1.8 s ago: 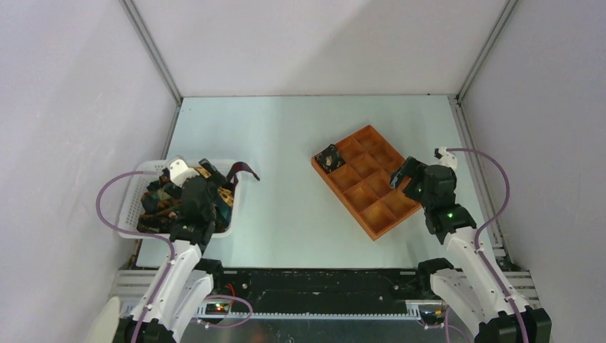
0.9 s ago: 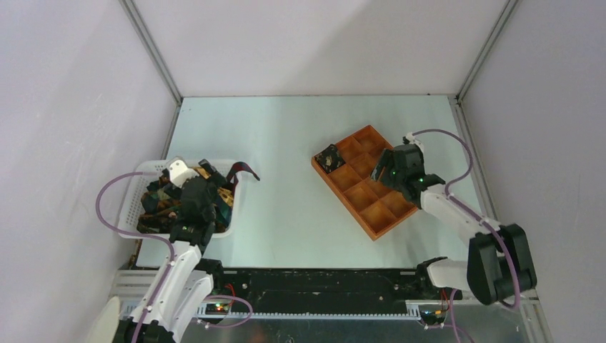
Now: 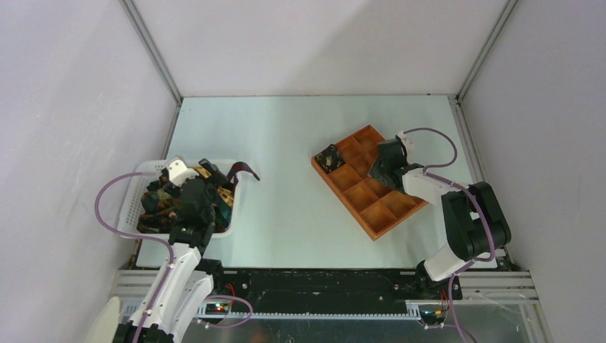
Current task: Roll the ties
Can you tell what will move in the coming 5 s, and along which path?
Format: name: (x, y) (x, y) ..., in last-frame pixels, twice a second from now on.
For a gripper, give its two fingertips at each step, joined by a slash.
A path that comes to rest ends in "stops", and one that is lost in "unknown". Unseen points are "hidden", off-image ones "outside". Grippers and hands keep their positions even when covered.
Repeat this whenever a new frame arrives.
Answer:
orange wooden compartment tray: (370, 181) (387, 168) (402, 150) (412, 137) (419, 136) (430, 135) stops
rolled dark tie: (329, 158) (345, 152) (360, 137) (369, 120) (379, 114) (394, 108) stops
robot's left gripper: (190, 181)/(213, 166) (190, 180)/(213, 165) (191, 179)/(213, 164) (191, 179)/(214, 164) (191, 179)/(213, 164) (190, 181)/(212, 165) (183, 187)/(203, 168) (177, 180)/(196, 159) (171, 186)/(195, 167) (170, 196)/(196, 178) (169, 196)/(196, 178)
robot's right gripper: (372, 172)/(378, 175) (390, 162)/(390, 162) (406, 142)/(406, 142) (415, 129)/(415, 129) (424, 129)/(424, 129) (435, 129)/(436, 132) (439, 111)/(445, 128) (406, 95)/(421, 113) (293, 151)/(311, 155) (245, 196)/(261, 195) (235, 198)/(248, 199)

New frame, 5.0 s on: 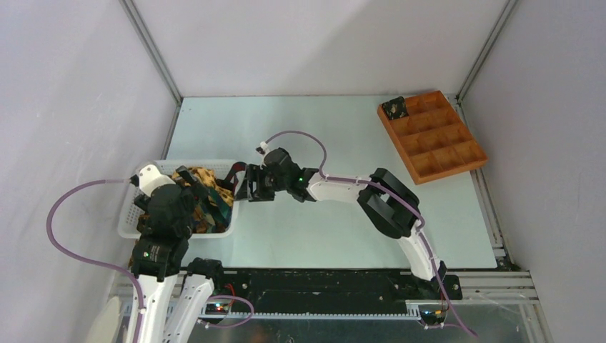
white plastic basket: (180, 198) (180, 198) (180, 198) (213, 196) (254, 193) (275, 195) (287, 197) stops
brown and green patterned tie: (176, 199) (176, 199) (176, 199) (211, 199) (252, 197) (272, 198) (284, 201) stops
yellow patterned tie: (203, 183) (203, 183) (203, 183) (230, 180) (272, 178) (295, 181) (308, 185) stops
maroon striped tie: (235, 172) (233, 172) (232, 172) (259, 168) (303, 171) (326, 176) (339, 181) stops
robot's left gripper: (169, 196)/(195, 178) (169, 196)/(195, 178) (170, 196)/(196, 178) (170, 196)/(196, 179) (188, 191)/(212, 175) (240, 189)/(263, 178) (277, 197)/(299, 190) (290, 195)/(302, 191) (290, 195)/(302, 192) (294, 194)/(299, 193) (296, 183)/(296, 183)
robot's right gripper: (236, 198)/(249, 199) (232, 193)/(240, 194) (231, 192)/(235, 192) (256, 185)/(259, 186) (308, 186)/(310, 186) (331, 196)/(333, 197) (340, 198)/(342, 200) stops

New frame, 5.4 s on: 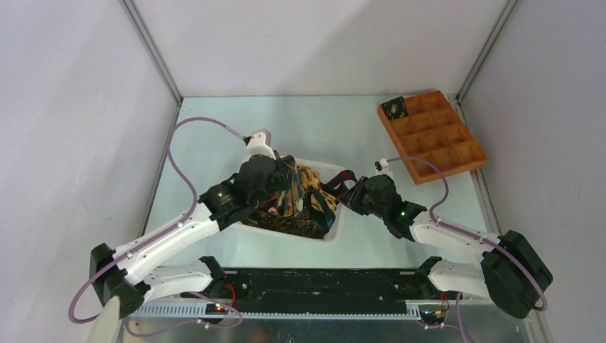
brown and green patterned tie: (281, 189) (282, 189) (287, 187) (283, 182) (279, 177) (274, 174) (264, 177) (278, 191) (282, 196) stops
robot's left gripper: (293, 170)/(293, 170) (300, 173)/(300, 173) (303, 171)/(303, 171) (301, 164)/(301, 164) (298, 162)/(298, 162) (281, 150)/(281, 150) (259, 154)/(259, 154) (291, 176)/(291, 176) (291, 192)/(300, 186) (283, 199)/(296, 192) (267, 195)/(286, 186)

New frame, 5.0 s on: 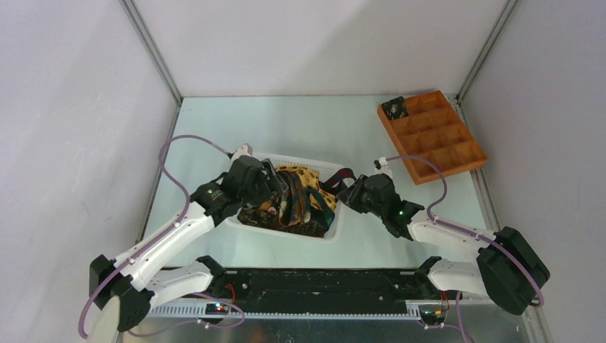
white plastic basket: (287, 197) (287, 197) (287, 197) (287, 197) (287, 197) (287, 197) (287, 197) (287, 197) (293, 189) (303, 172) (316, 139)
brown and green patterned tie: (281, 196) (281, 196) (281, 196) (281, 196) (281, 196) (280, 195) (273, 177) (264, 148) (232, 133) (196, 134) (197, 154)
yellow patterned tie: (306, 183) (306, 183) (306, 183) (306, 183) (306, 183) (306, 183) (306, 183) (306, 183) (310, 175) (317, 159) (325, 127)
maroon striped tie: (339, 179) (339, 179) (339, 179) (339, 179) (339, 179) (339, 179) (339, 179) (339, 179) (343, 171) (350, 153) (356, 120)
robot's left gripper: (267, 195)/(286, 186) (271, 195)/(286, 188) (273, 192)/(287, 185) (287, 196)/(301, 190) (292, 197)/(306, 192) (302, 197)/(303, 196) (294, 152)/(294, 152) (274, 109)/(274, 109) (234, 64)/(234, 64) (181, 85)/(181, 85) (189, 106)/(189, 106)
robot's right gripper: (339, 195)/(341, 196) (339, 195)/(341, 196) (339, 195)/(341, 196) (339, 195)/(341, 196) (339, 195)/(341, 196) (339, 195)/(341, 196) (339, 195)/(341, 196) (339, 195)/(341, 196) (341, 193)/(343, 195) (354, 164)/(357, 165) (361, 122)/(363, 123)

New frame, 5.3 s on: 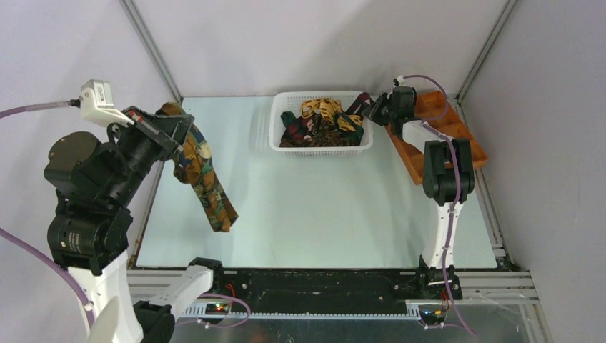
white plastic basket: (322, 122) (328, 113) stops
brown and green patterned tie: (197, 164) (211, 172) (219, 165) (230, 153) (243, 144) (249, 136) (254, 140) (248, 144) (242, 138) (245, 143) (254, 141)
yellow patterned tie: (329, 111) (335, 103) stops
maroon striped tie: (360, 103) (366, 96) stops
robot's left gripper: (192, 113)/(192, 113) (211, 126)/(211, 126) (220, 119)/(220, 119) (231, 108)/(231, 108) (238, 96)/(238, 96) (242, 85)/(242, 85) (248, 85)/(248, 85) (237, 89)/(237, 89) (230, 90)/(230, 90) (235, 91)/(235, 91) (235, 93)/(235, 93)
robot's right gripper: (364, 113)/(366, 114) (371, 102)/(373, 103) (370, 102)/(388, 112) (368, 103)/(385, 111) (329, 158)/(349, 155) (315, 172)/(332, 172) (284, 190)/(304, 176) (258, 178)/(281, 158) (245, 182)/(267, 162) (239, 173)/(264, 158) (280, 168)/(290, 164)

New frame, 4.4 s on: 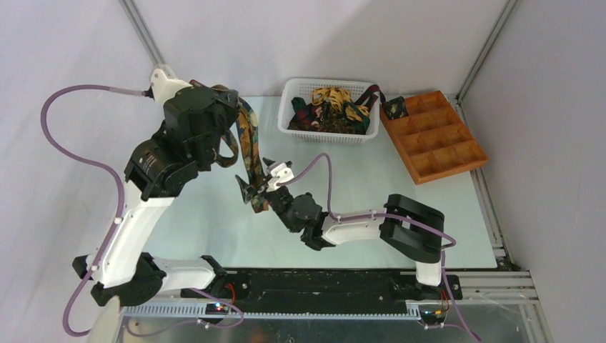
brown and green patterned tie: (244, 143) (253, 141) (261, 140) (304, 160) (325, 175) (332, 186) (327, 198) (327, 204) (330, 206) stops
robot's left gripper: (234, 91)/(234, 91) (235, 93)/(235, 93) (242, 101)/(242, 101) (291, 140)/(291, 140) (308, 159)/(309, 159) (309, 162)/(309, 162) (286, 161)/(286, 161) (284, 162)/(284, 162) (287, 163)/(288, 163) (296, 159)/(299, 159) (285, 164)/(305, 162)
robot's right gripper: (237, 174)/(262, 158) (277, 168)/(288, 164) (312, 164)/(312, 164) (381, 170)/(381, 170) (393, 180)/(393, 179) (394, 178)/(394, 178) (346, 200)/(353, 193) (341, 188)/(358, 184) (371, 212)/(372, 213) (375, 217)/(375, 217) (388, 218)/(388, 218)

